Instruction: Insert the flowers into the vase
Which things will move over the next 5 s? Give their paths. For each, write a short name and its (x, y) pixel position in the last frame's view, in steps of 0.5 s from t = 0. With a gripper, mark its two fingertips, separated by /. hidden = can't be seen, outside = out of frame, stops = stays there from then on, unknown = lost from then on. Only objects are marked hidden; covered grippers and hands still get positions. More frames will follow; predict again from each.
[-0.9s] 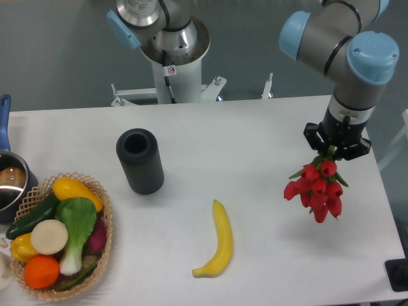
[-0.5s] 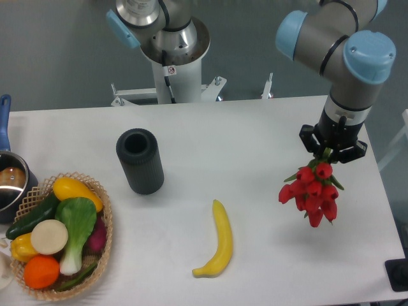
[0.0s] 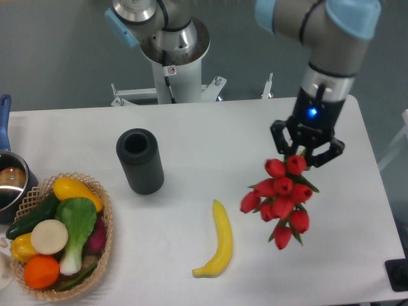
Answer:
red tulip bouquet: (283, 194) (234, 160) (201, 124) (171, 95) (153, 87) (134, 80) (130, 88) (132, 105) (131, 127) (129, 135) (129, 136)
gripper: (292, 175)/(292, 175) (245, 157)/(245, 157) (209, 136)/(209, 136) (171, 102)/(171, 102) (142, 85)/(142, 85) (131, 88)/(131, 88) (132, 98)/(132, 98) (138, 114)/(136, 112) (146, 135)/(134, 123) (160, 143)/(131, 116) (166, 136)/(135, 112)

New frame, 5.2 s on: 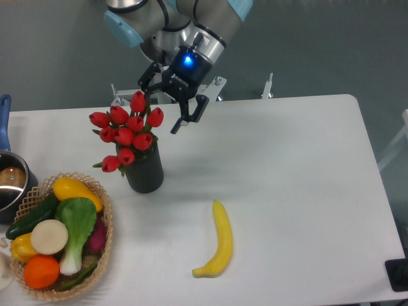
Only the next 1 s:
gripper: (169, 132)/(138, 110) (230, 128)/(195, 116) (301, 132)/(264, 124)

